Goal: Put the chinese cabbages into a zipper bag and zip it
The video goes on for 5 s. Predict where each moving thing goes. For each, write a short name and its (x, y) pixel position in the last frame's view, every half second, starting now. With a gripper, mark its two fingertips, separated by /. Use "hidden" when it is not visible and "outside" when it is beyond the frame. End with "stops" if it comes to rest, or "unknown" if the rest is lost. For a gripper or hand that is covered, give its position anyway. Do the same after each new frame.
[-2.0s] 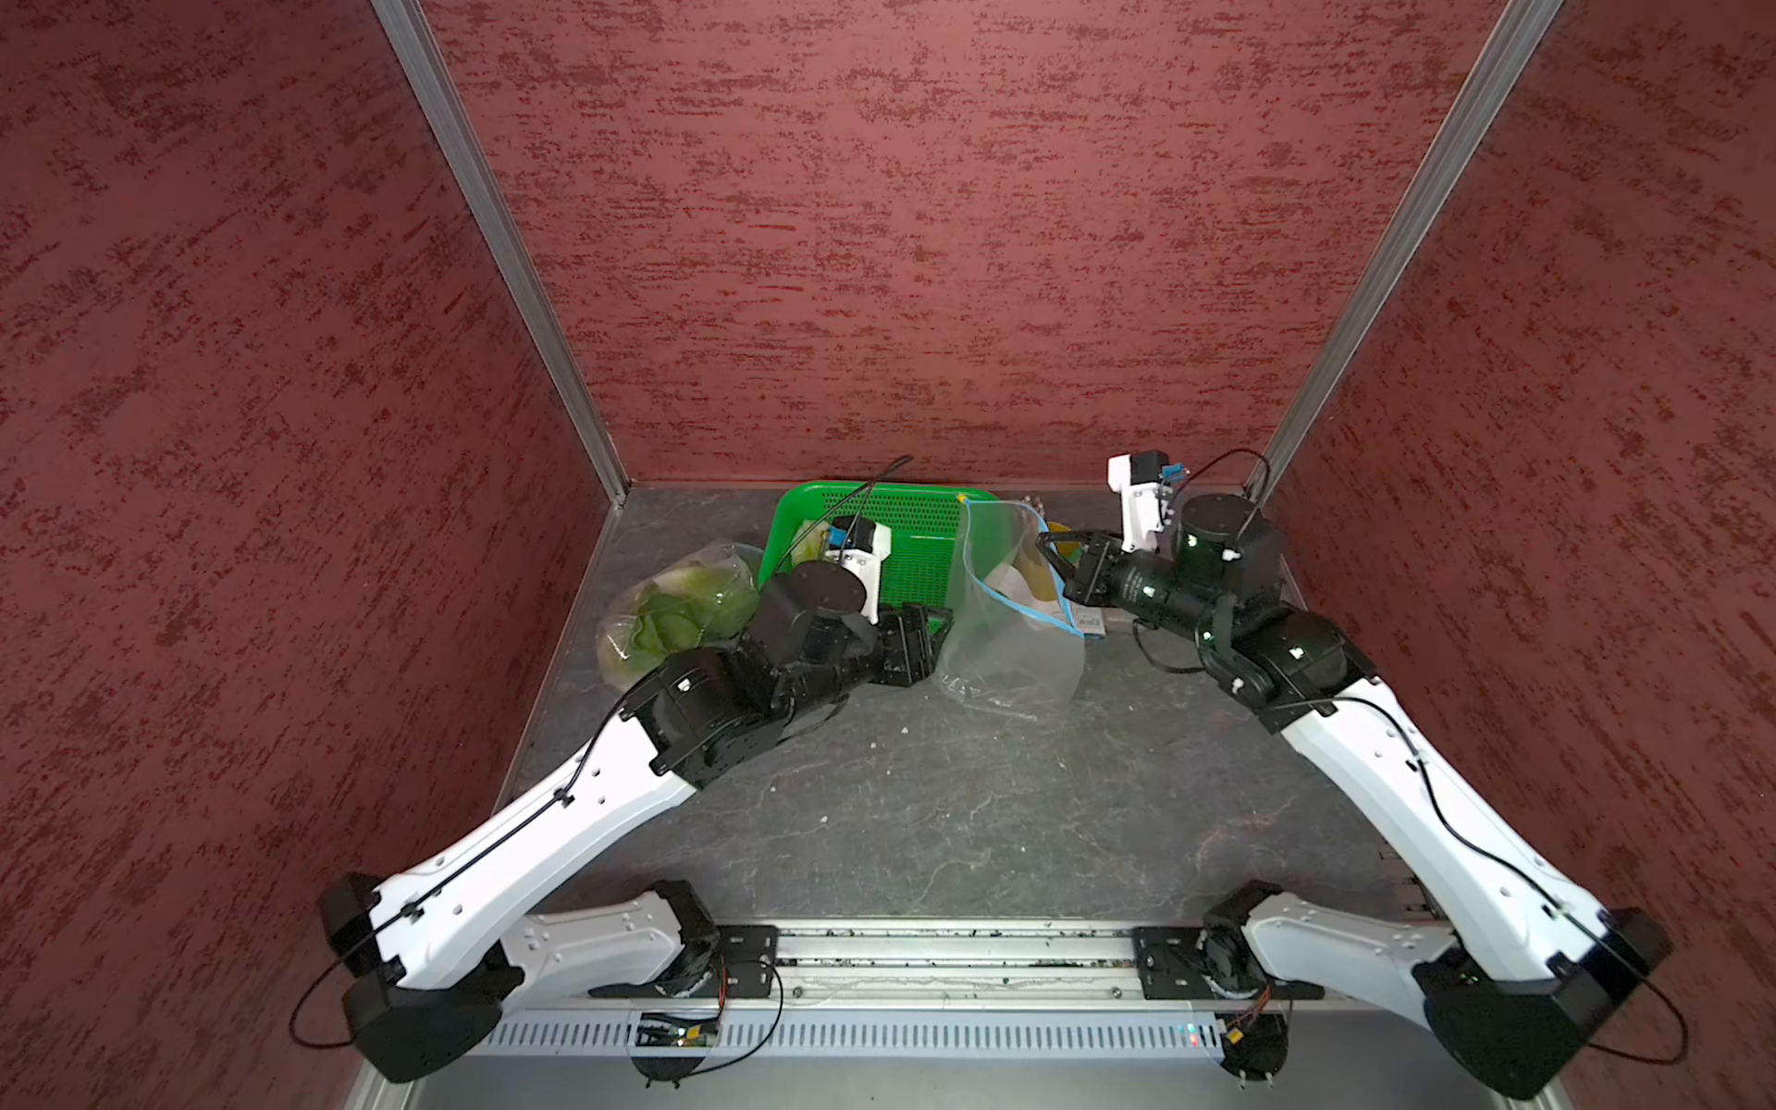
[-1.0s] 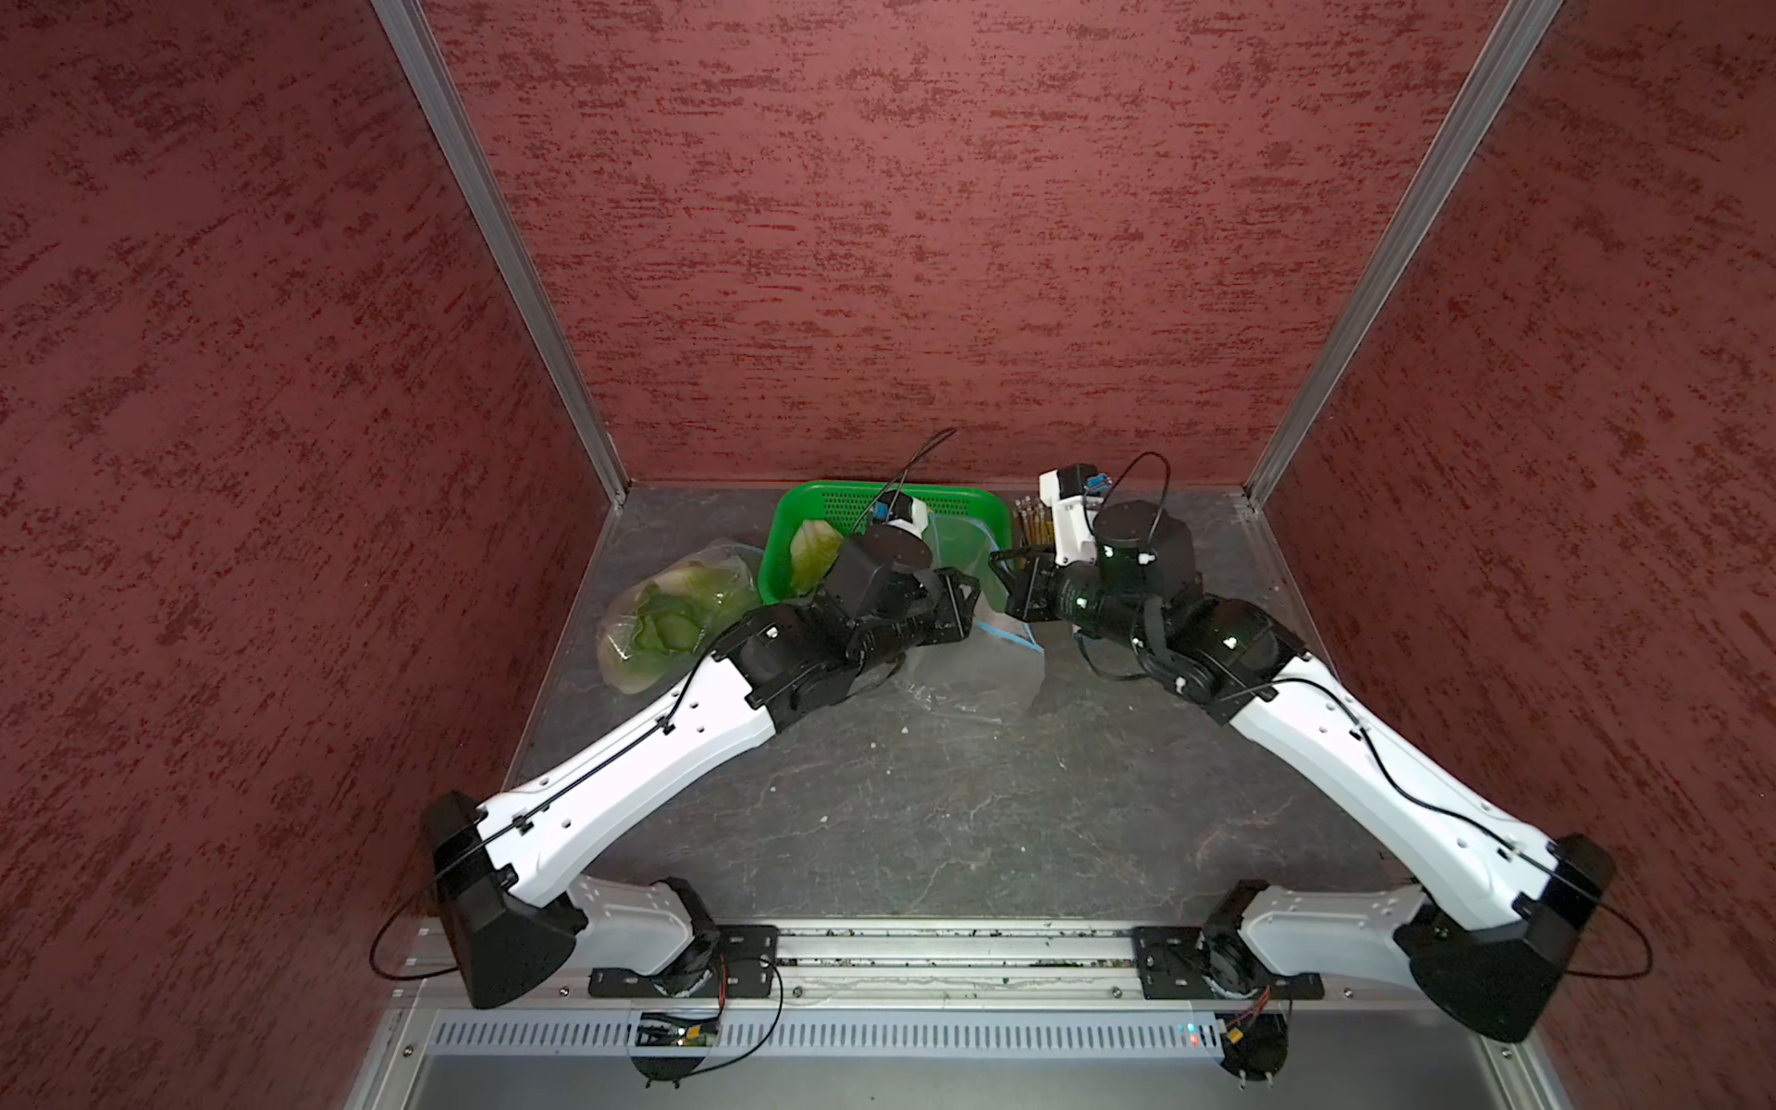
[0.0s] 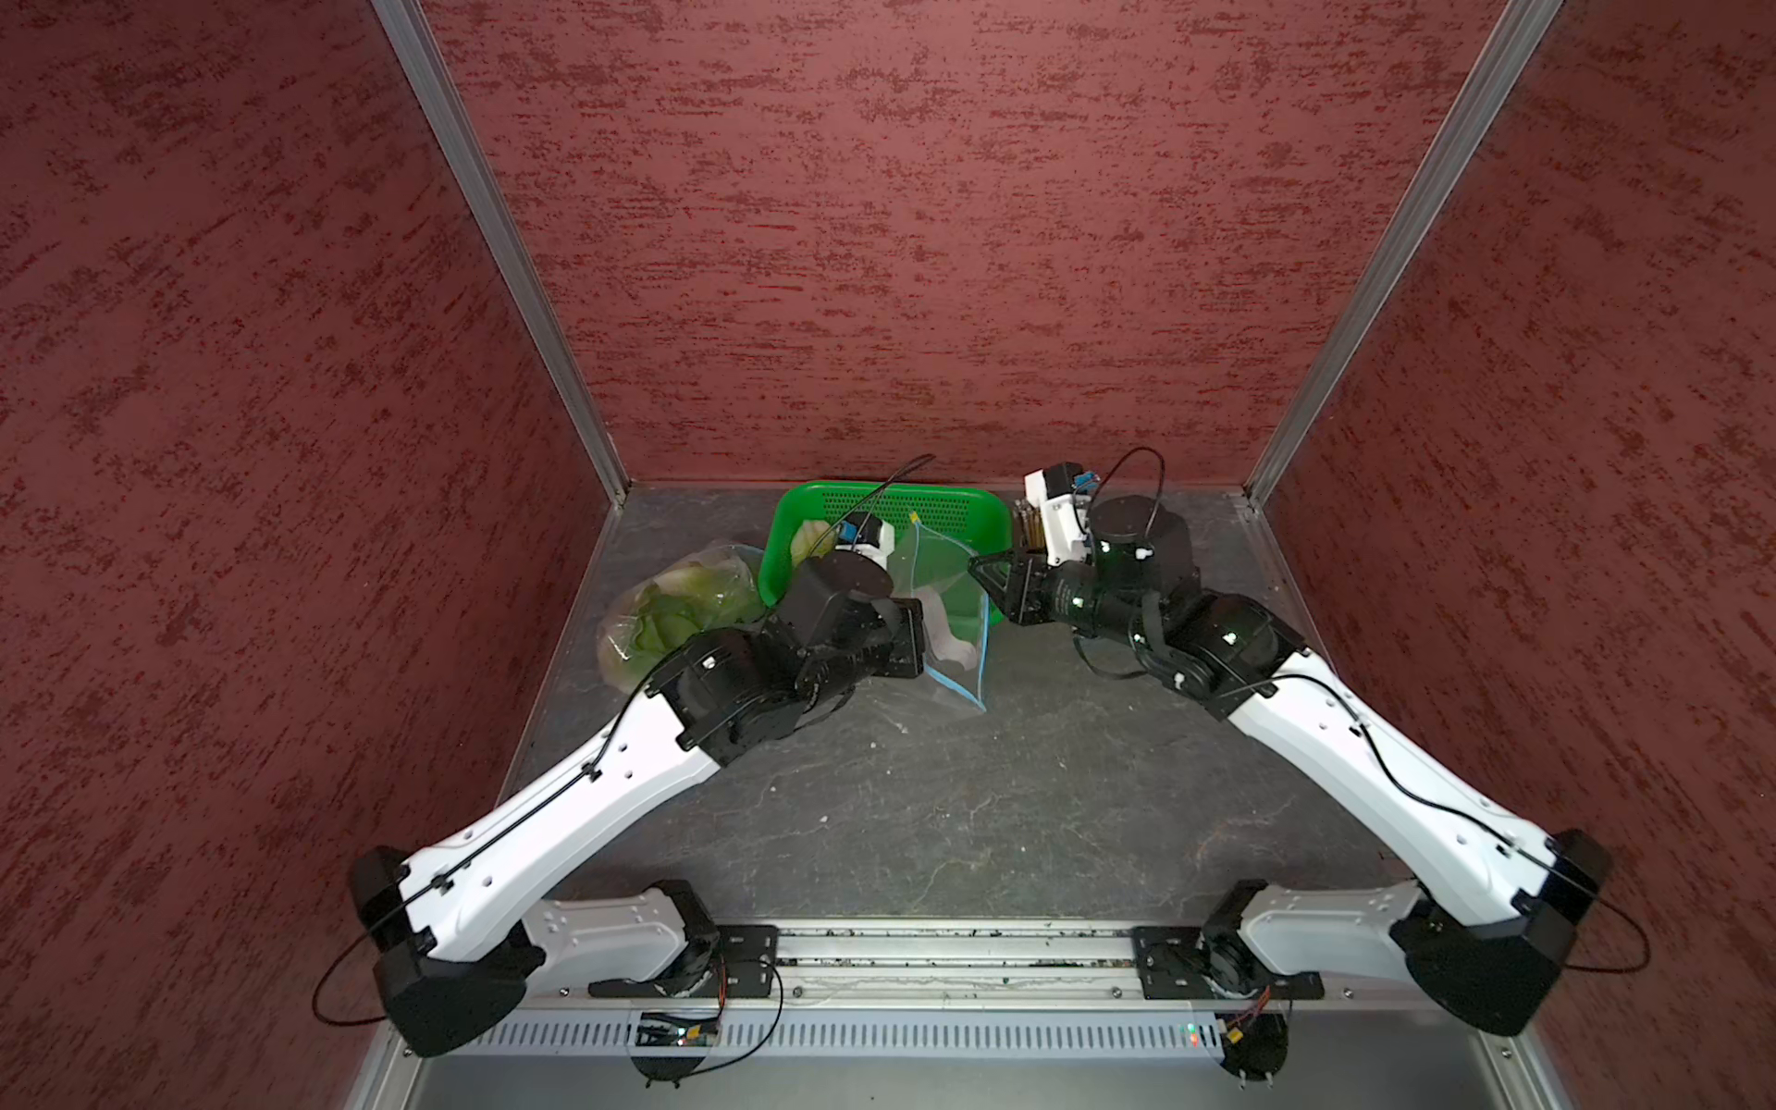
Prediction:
clear zipper bag with blue zip: (938, 616) (919, 645) (901, 674) (889, 685) (880, 691) (869, 699) (855, 704) (830, 712) (808, 712) (788, 710) (785, 708)
robot's left gripper: (919, 614)/(919, 614) (869, 621)/(869, 621) (879, 655)/(880, 655) (879, 648)/(879, 648) (852, 644)/(852, 644) (829, 659)/(830, 659) (790, 679)/(790, 679) (776, 675)/(777, 675) (749, 675)/(749, 675) stops
robot's right gripper: (968, 567)/(982, 566) (928, 614)/(947, 614) (924, 614)/(955, 616) (917, 644)/(954, 643) (927, 682)/(961, 679) (912, 671)/(947, 665) (895, 683)/(923, 676) (926, 592)/(966, 582) (894, 579)/(934, 567) (853, 563)/(891, 543) (850, 581)/(884, 558)

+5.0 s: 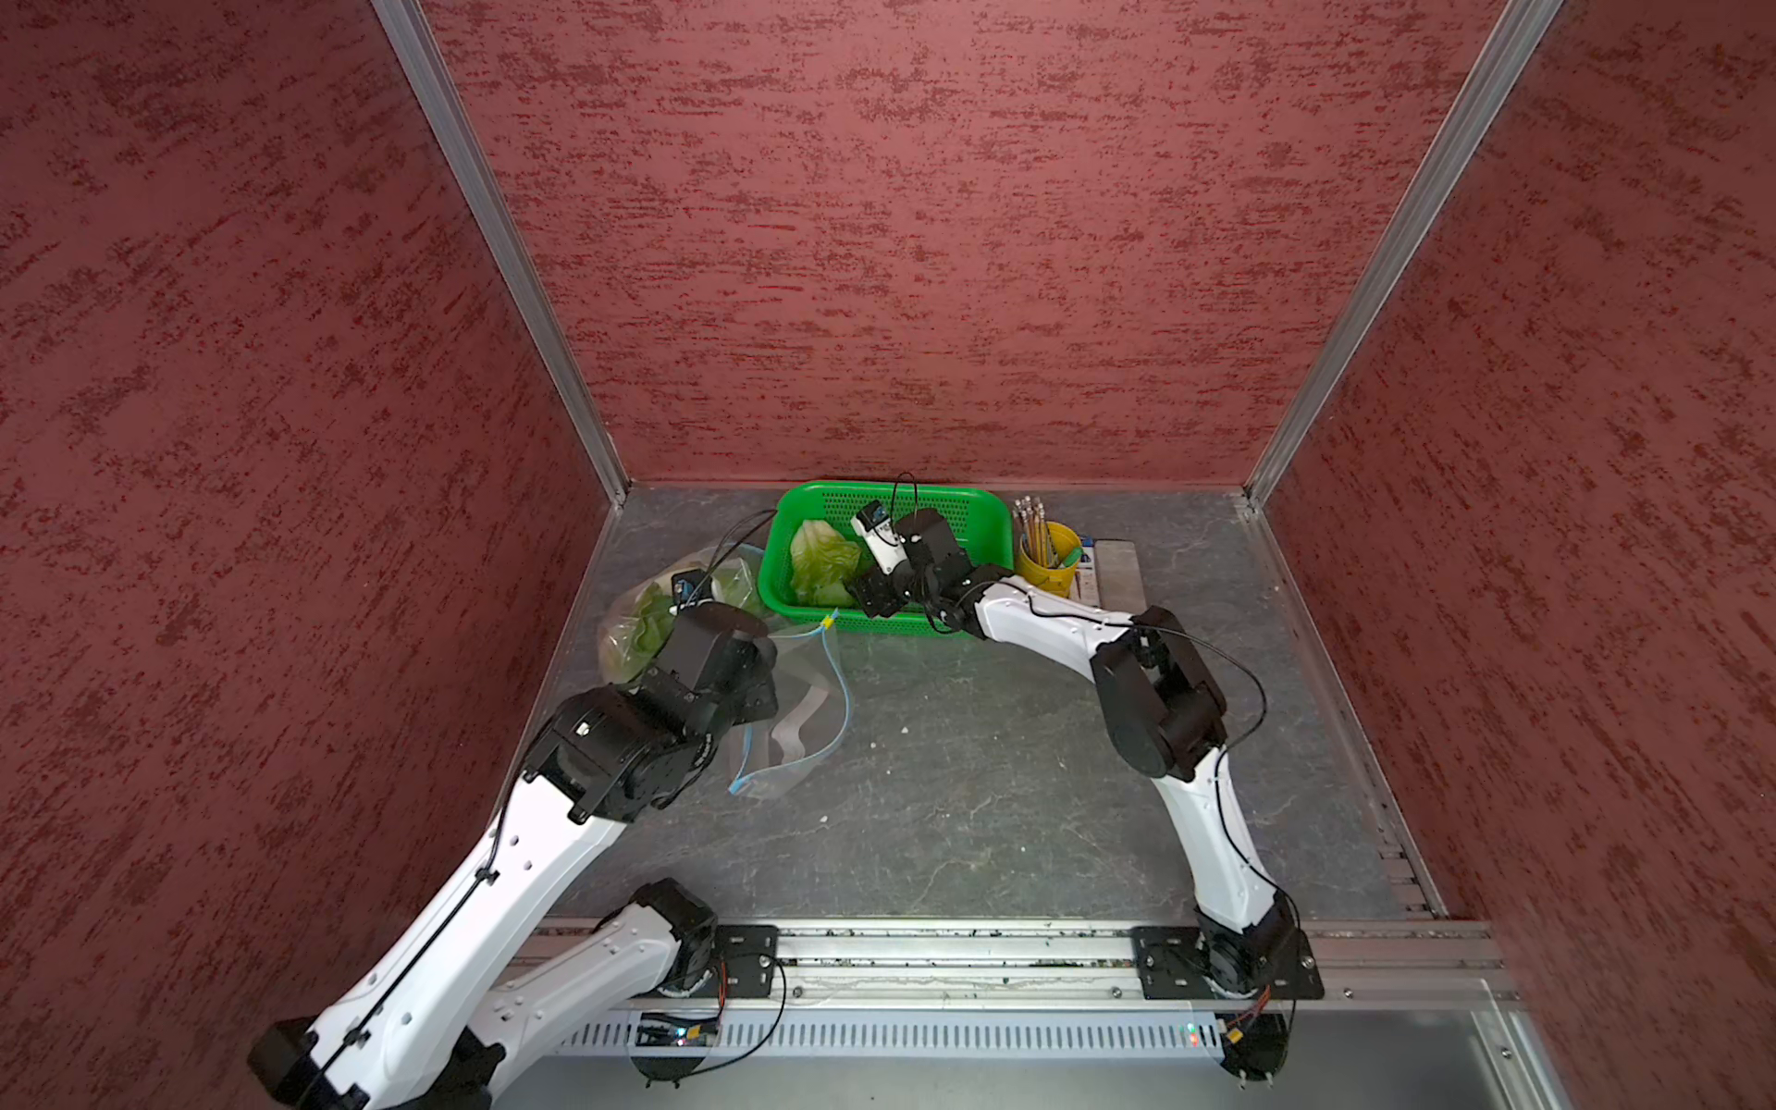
clear zipper bag with blue zip: (785, 708) (783, 708) (780, 705) (780, 702) (780, 699) (784, 697) (797, 697) (830, 699) (863, 706) stops
chinese cabbage: (827, 563) (827, 558) (833, 555) (832, 555) (830, 555) (836, 552) (856, 543) (927, 532) (999, 552) (999, 601) (982, 654)
robot's left gripper: (743, 665)/(744, 665) (740, 667)/(740, 667) (735, 667)/(735, 667) (736, 664)/(736, 664) (740, 664)/(740, 664) (739, 660)/(739, 660) (759, 658)/(759, 658) (807, 656)/(807, 656) (862, 665)/(862, 665) (882, 659)/(882, 659) (886, 657)/(886, 657)
robot's right gripper: (850, 581)/(884, 558) (849, 563)/(881, 544) (871, 575)/(903, 553) (854, 566)/(884, 540) (846, 568)/(875, 542) (851, 554)/(863, 543) (881, 538)/(884, 536) (962, 520)/(965, 519) (1033, 553)/(1036, 552) (1042, 618)/(1044, 618) (1015, 679)/(1017, 678)

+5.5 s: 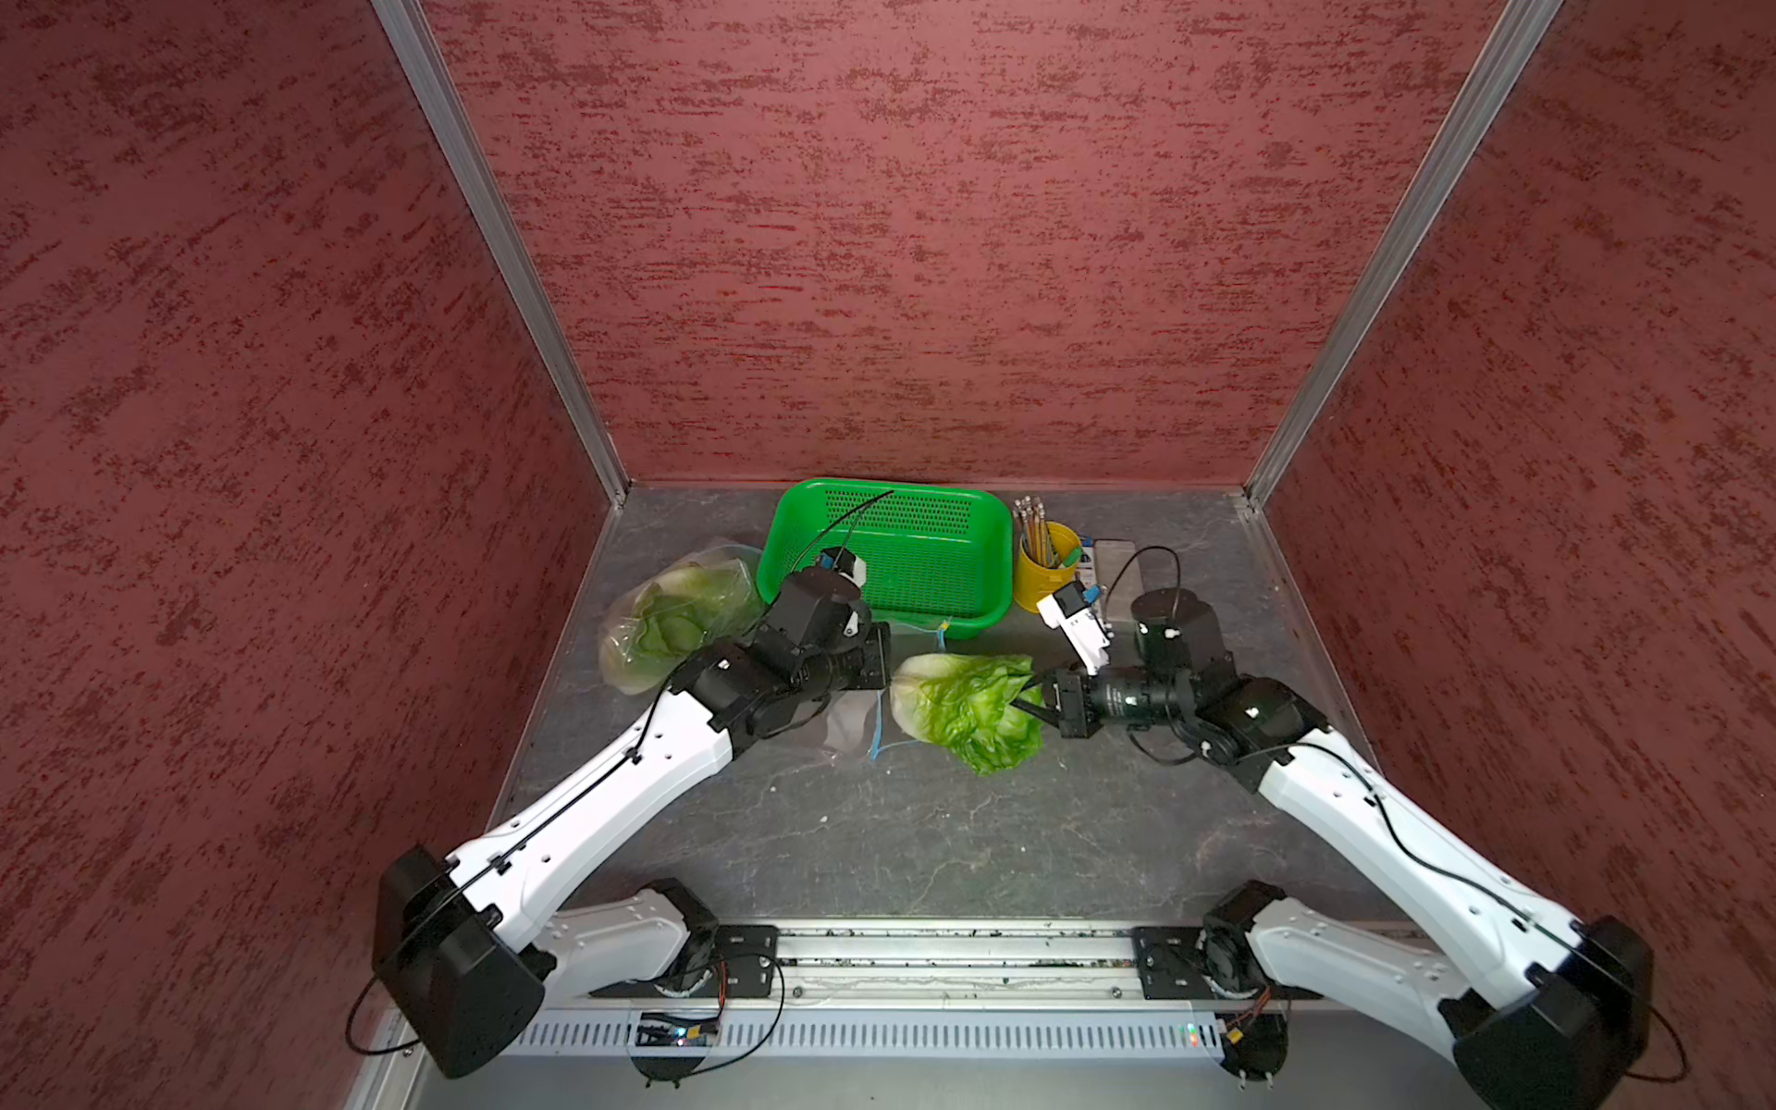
clear zipper bag with blue zip: (874, 697) (882, 693) (873, 682) (851, 670) (847, 669) (848, 667) (849, 666) (871, 658) (912, 647) (941, 637) (946, 631)
chinese cabbage: (966, 708) (954, 701) (934, 691) (916, 688) (905, 692) (902, 695) (903, 696) (901, 674) (917, 674) (941, 680) (946, 677)
robot's left gripper: (889, 646)/(889, 646) (906, 645)/(906, 645) (894, 633)/(894, 633) (872, 618)/(872, 618) (876, 626)/(876, 626) (871, 623)/(871, 623) (874, 623)/(875, 623) (872, 624)/(872, 624) (873, 603)/(873, 603) (903, 609)/(903, 609) (909, 604)/(909, 604)
robot's right gripper: (1005, 697)/(1006, 696) (973, 682)/(981, 679) (970, 647)/(999, 640) (993, 694)/(1024, 698) (937, 699)/(956, 707) (930, 696)/(942, 705) (918, 699)/(921, 701) (932, 674)/(932, 674) (953, 608)/(953, 608) (952, 575)/(952, 575) (962, 591)/(988, 586)

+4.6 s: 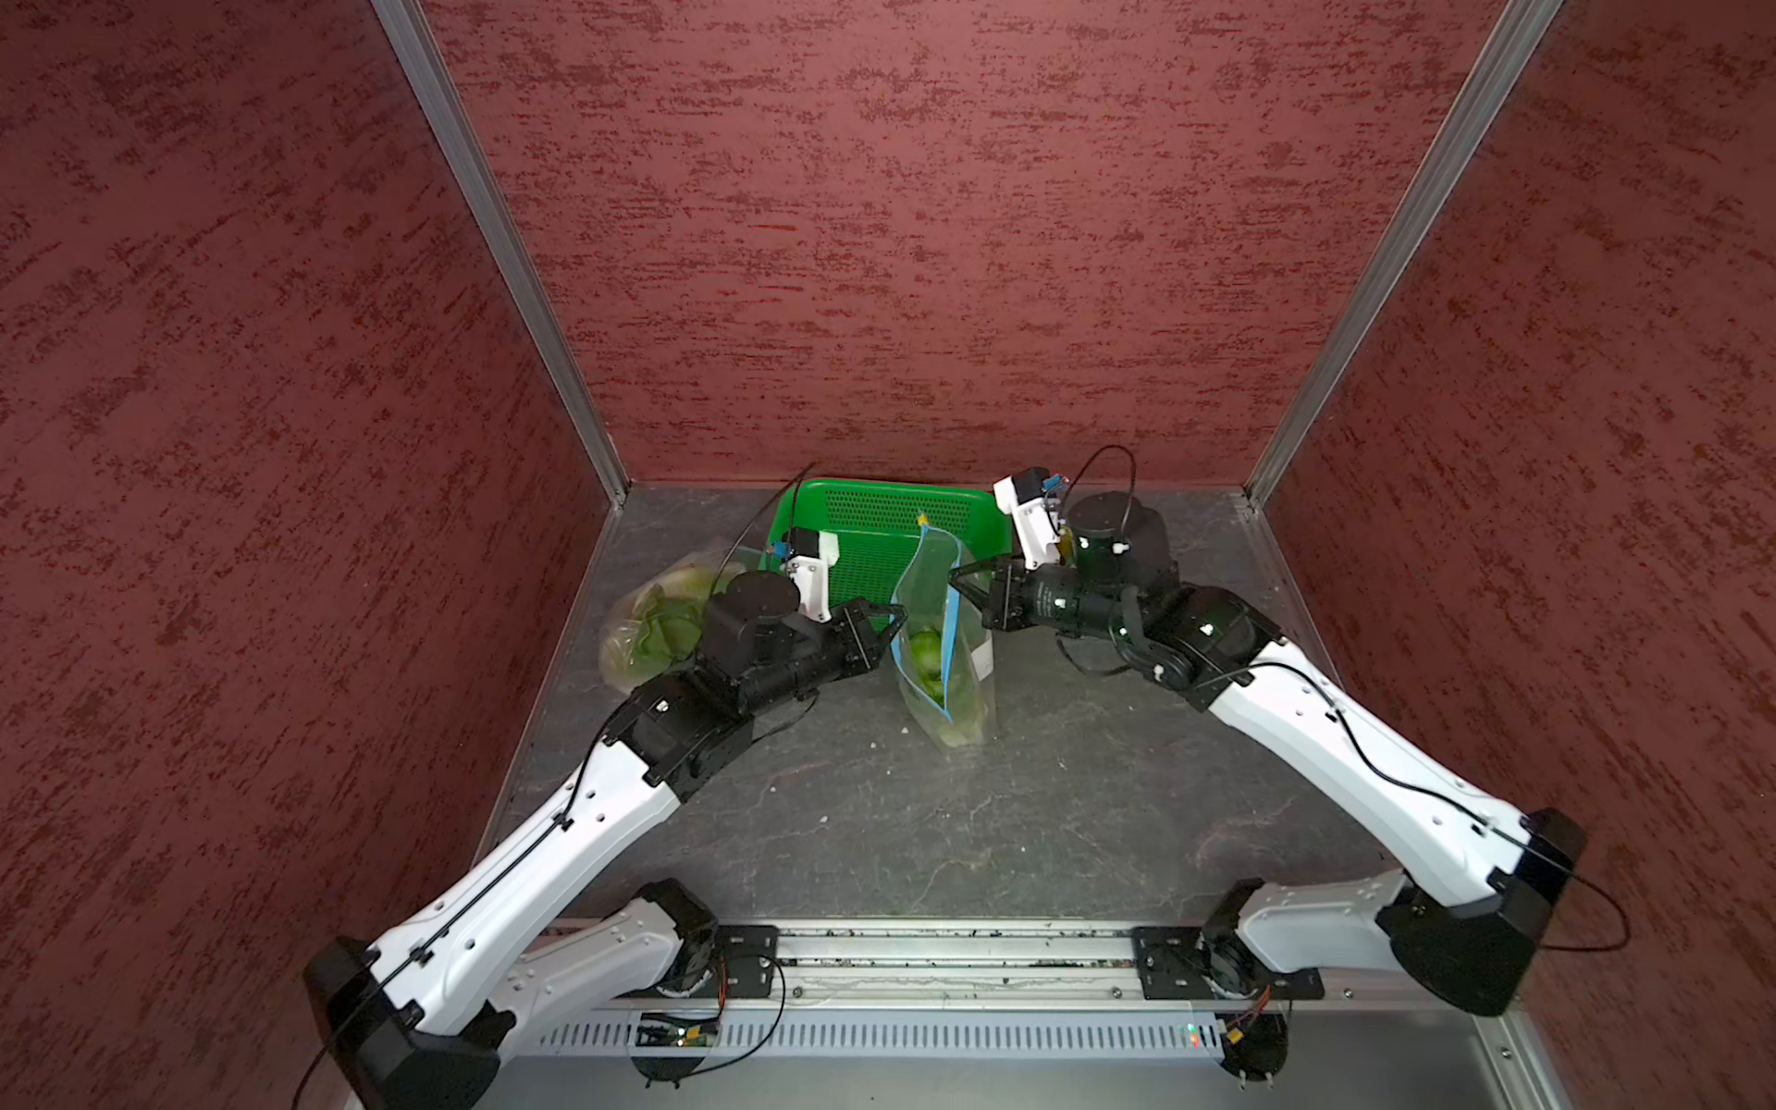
clear zipper bag with blue zip: (943, 635) (946, 630) (946, 627) (948, 625) (938, 624) (946, 658) (966, 649) (968, 672) (968, 669) (977, 658) (955, 674)
chinese cabbage: (943, 680) (946, 677) (943, 685) (943, 683) (941, 683) (966, 710) (991, 683) (982, 699) (982, 697) (974, 699) (906, 694)
robot's left gripper: (905, 614)/(905, 614) (911, 603)/(911, 603) (925, 595)/(925, 595) (933, 586)/(934, 585) (916, 582)/(938, 577) (791, 551)/(819, 555) (822, 608)/(843, 625) (869, 632)/(883, 652) (879, 631)/(887, 644) (892, 630)/(892, 630) (900, 612)/(900, 612)
robot's right gripper: (949, 577)/(950, 577) (963, 593)/(993, 586) (935, 655)/(982, 634) (944, 685)/(981, 669) (972, 653)/(974, 652) (1013, 603)/(1013, 602) (1031, 620)/(1032, 620) (1049, 624)/(1050, 624) (1054, 622)/(1055, 621) (1047, 622)/(1065, 611) (962, 581)/(980, 559)

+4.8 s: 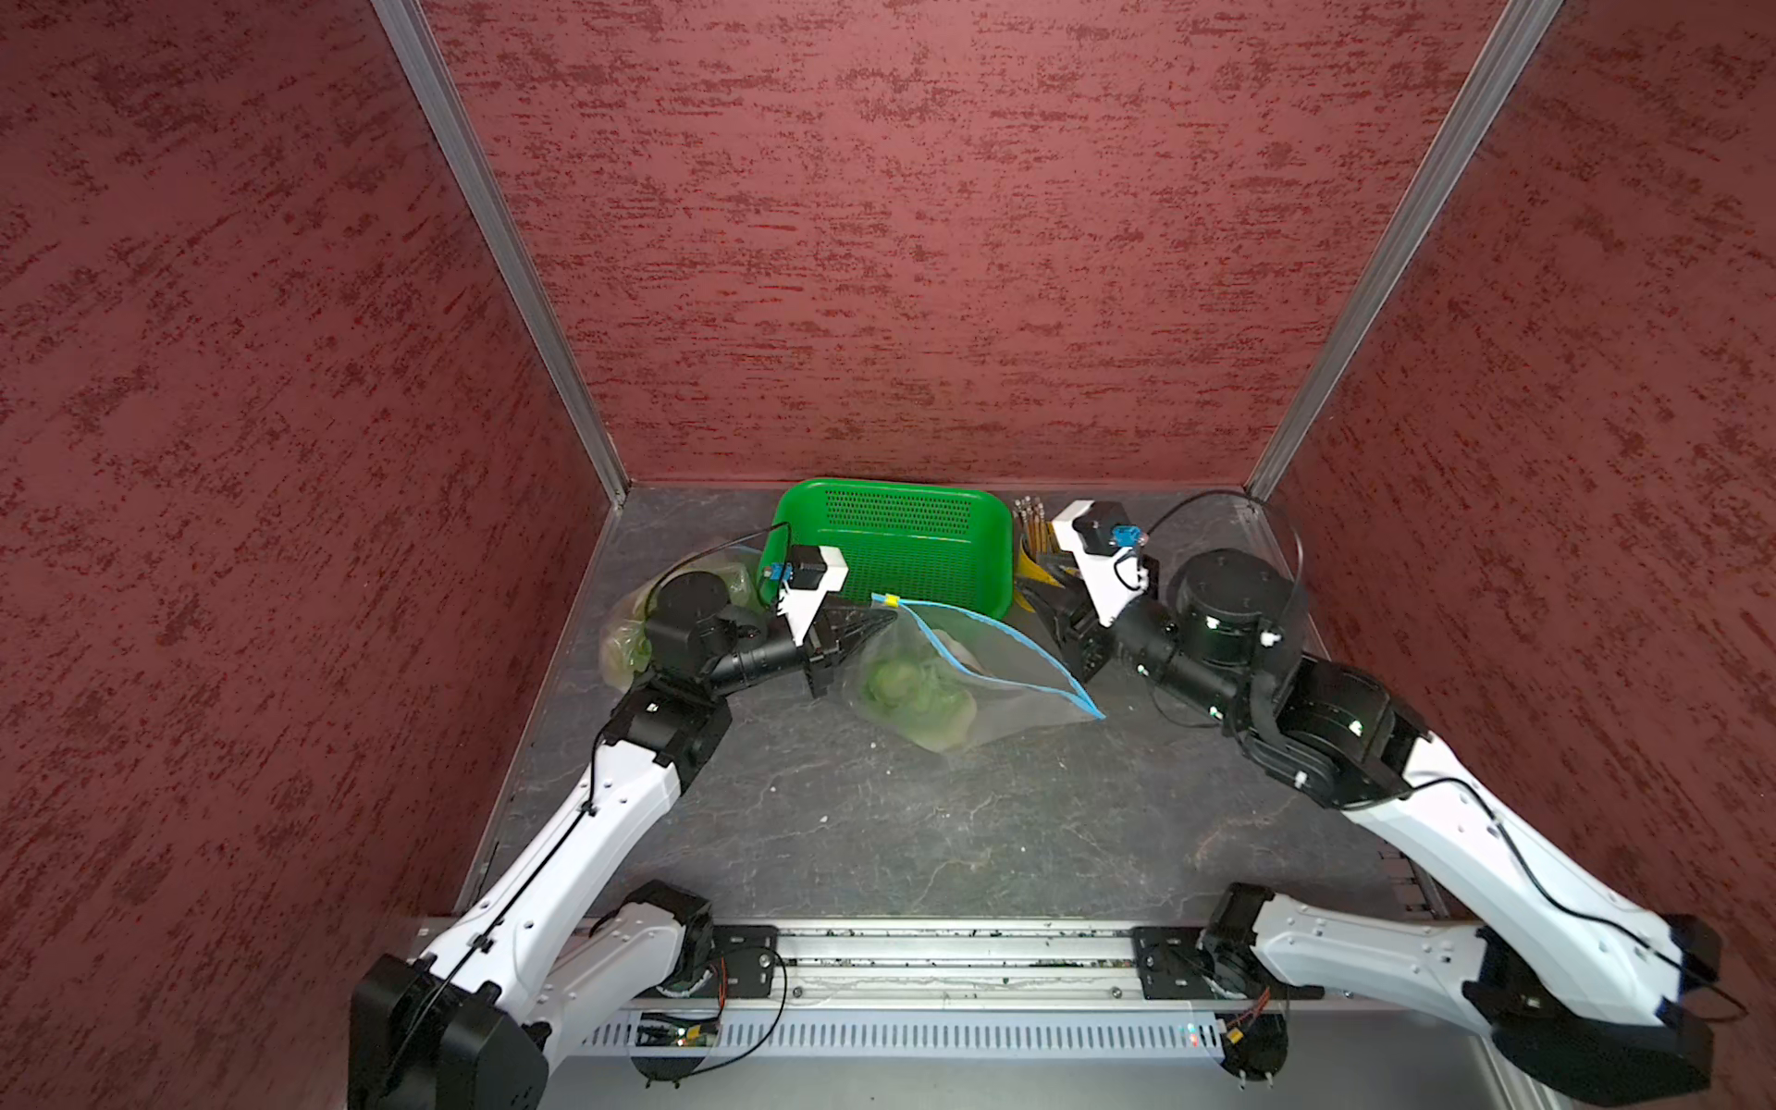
clear zipper bag with blue zip: (957, 672) (949, 680) (949, 682) (946, 681) (943, 680) (945, 681) (947, 684) (931, 677) (909, 668) (889, 662) (877, 658)
chinese cabbage: (913, 691) (891, 699) (891, 699) (888, 699) (885, 700) (888, 704) (890, 709) (878, 700) (861, 693) (844, 691) (841, 691)
robot's left gripper: (895, 614)/(895, 614) (900, 613)/(900, 614) (903, 615)/(903, 615) (898, 617)/(898, 617) (897, 618)/(897, 618) (890, 605)/(897, 619) (900, 609)/(900, 609) (895, 605)/(895, 606) (881, 595)/(881, 595) (854, 591)/(854, 591) (828, 579)/(828, 579)
robot's right gripper: (1014, 581)/(1035, 562) (920, 606)/(935, 582) (889, 607)/(900, 583) (889, 603)/(899, 582) (889, 601)/(892, 594) (885, 597)/(888, 591) (893, 593)/(896, 587) (900, 593)/(904, 585) (903, 594)/(906, 586) (920, 595)/(924, 588) (949, 602)/(953, 596)

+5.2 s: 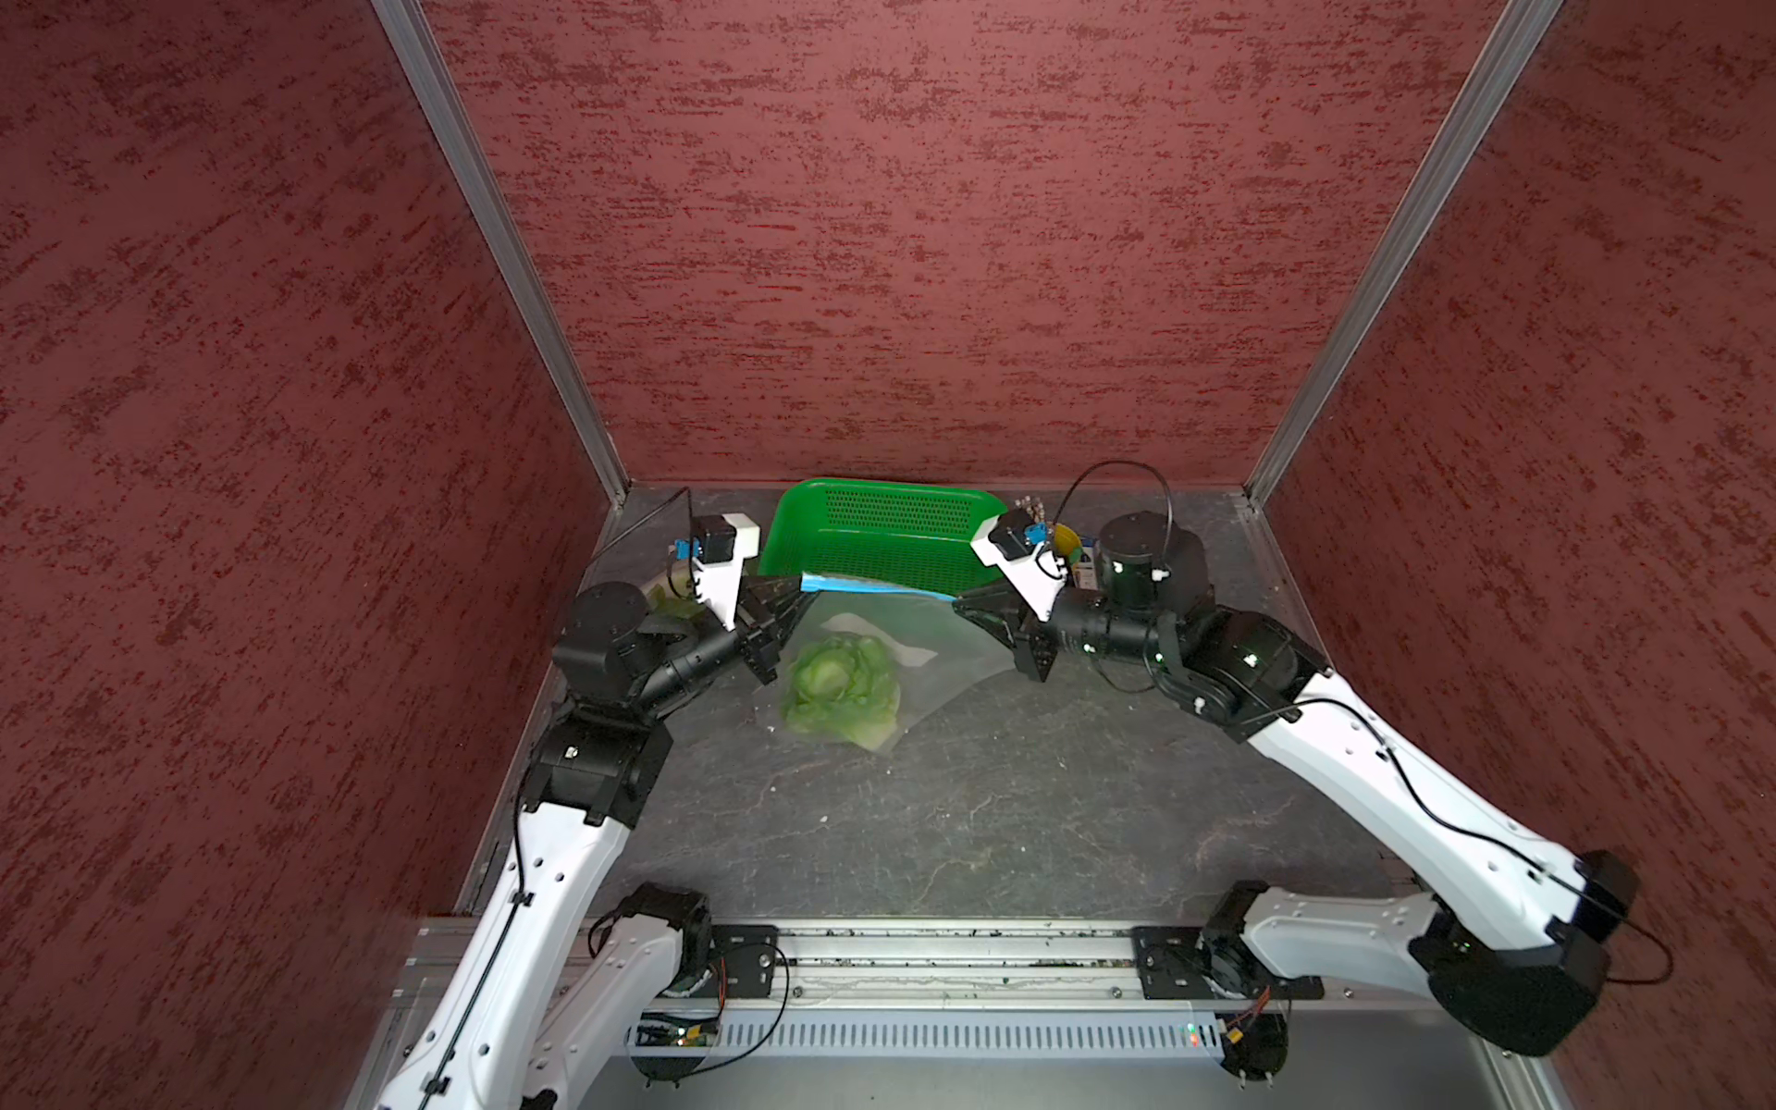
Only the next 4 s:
clear zipper bag with blue zip: (874, 658) (858, 647) (842, 639) (822, 622) (886, 688) (963, 713) (1002, 730) stops
chinese cabbage: (841, 691) (824, 681) (806, 676) (776, 664) (838, 690) (910, 717) (930, 739) stops
robot's left gripper: (822, 577)/(822, 577) (796, 565)/(796, 565) (773, 552)/(773, 552) (751, 539)/(751, 539) (961, 687)/(961, 687) (1088, 746)/(1103, 753) (981, 669)/(1054, 696) (663, 664)/(734, 637) (654, 680)/(719, 659)
robot's right gripper: (957, 605)/(961, 598) (972, 615)/(976, 609) (984, 618)/(989, 612) (977, 603)/(1005, 577) (1042, 555)/(1077, 557) (1098, 573)/(1131, 588) (1142, 571)/(1193, 597) (1207, 612)/(1275, 650) (1183, 619)/(1251, 643)

